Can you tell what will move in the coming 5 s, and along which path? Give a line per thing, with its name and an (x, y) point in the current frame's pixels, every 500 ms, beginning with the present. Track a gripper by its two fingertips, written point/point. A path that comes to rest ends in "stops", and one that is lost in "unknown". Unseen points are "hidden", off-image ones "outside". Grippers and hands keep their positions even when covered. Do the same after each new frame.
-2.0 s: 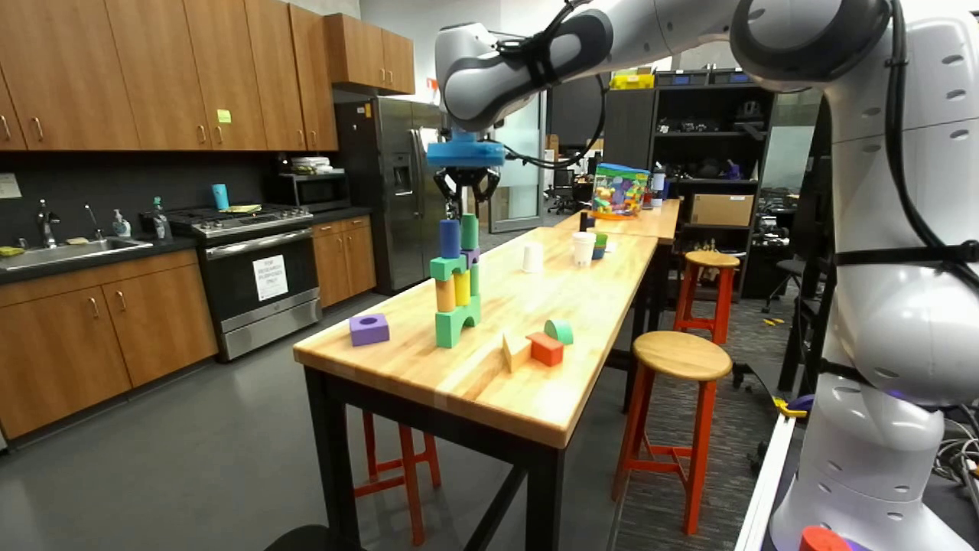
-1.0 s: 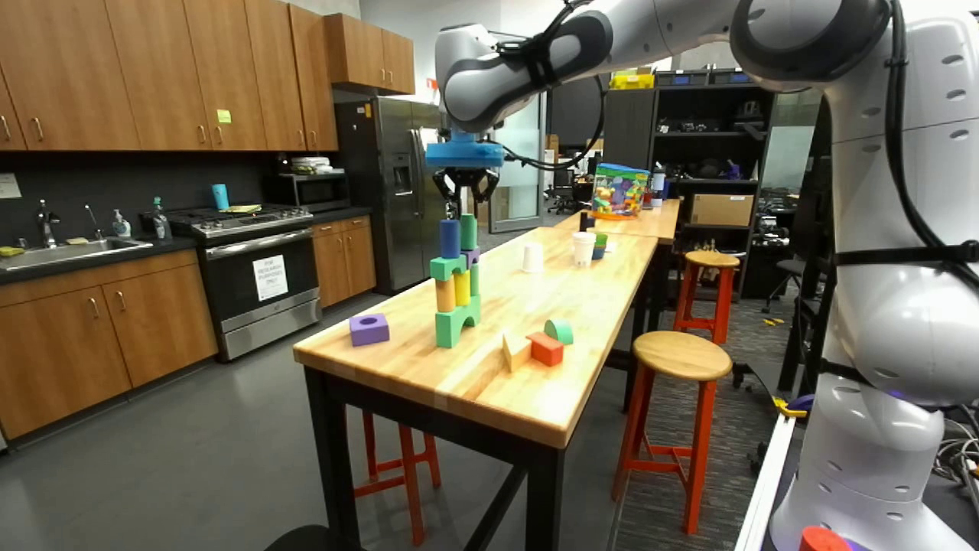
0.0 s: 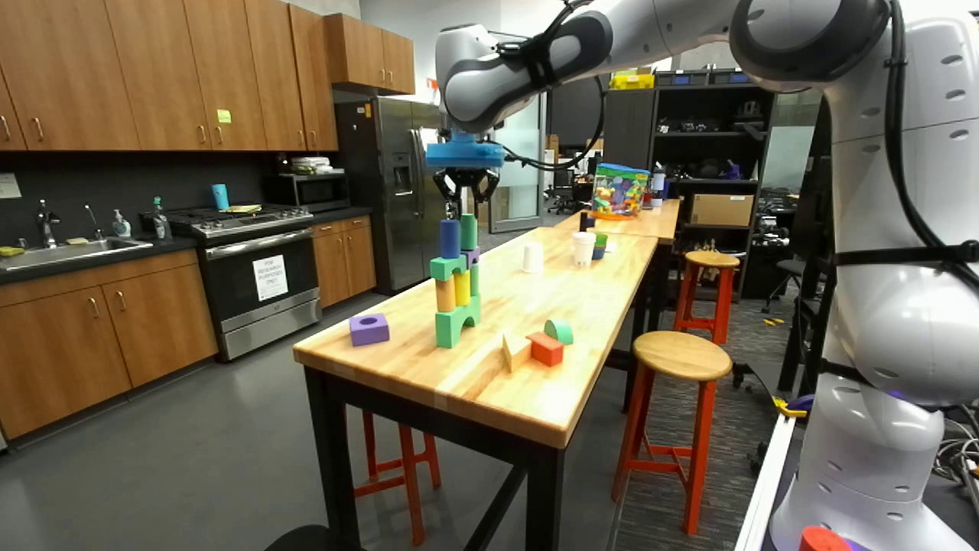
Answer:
gripper: (476, 217)/(462, 216) (481, 216)/(457, 215) (483, 216)/(455, 215) (489, 213)/(449, 212) (497, 197)/(459, 193) (512, 175)/(475, 170) (521, 179)/(487, 174) (528, 180)/(496, 176) (521, 182)/(491, 178) (502, 181)/(477, 177) (489, 178)/(465, 175)

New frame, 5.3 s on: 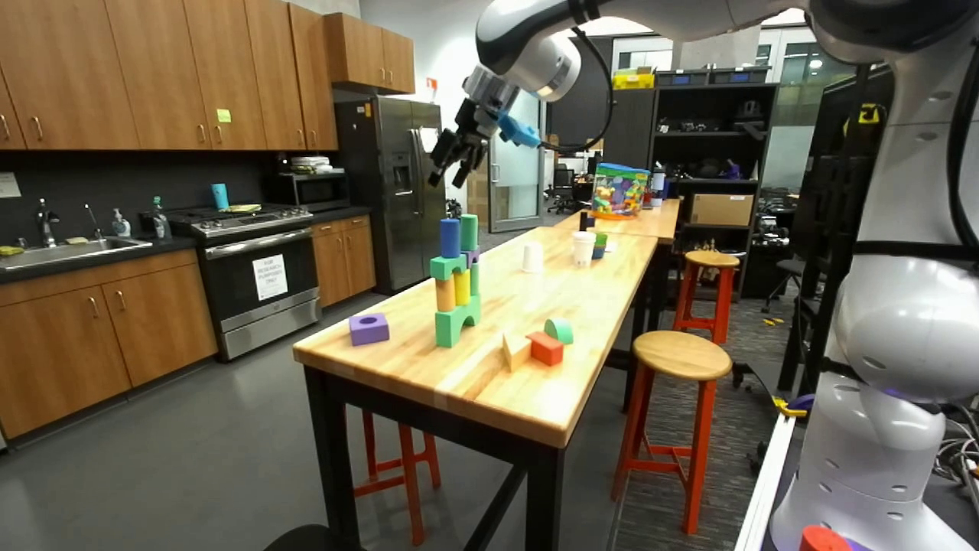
gripper: (456, 188)/(434, 187) (412, 199)/(394, 196) (426, 171)/(400, 170) (437, 174)/(411, 175) (469, 173)/(446, 174) (535, 115)/(516, 109) (567, 155)/(550, 152) (605, 190)/(588, 189) (605, 223)/(591, 228) (593, 249)/(579, 257) (605, 234)/(592, 245)

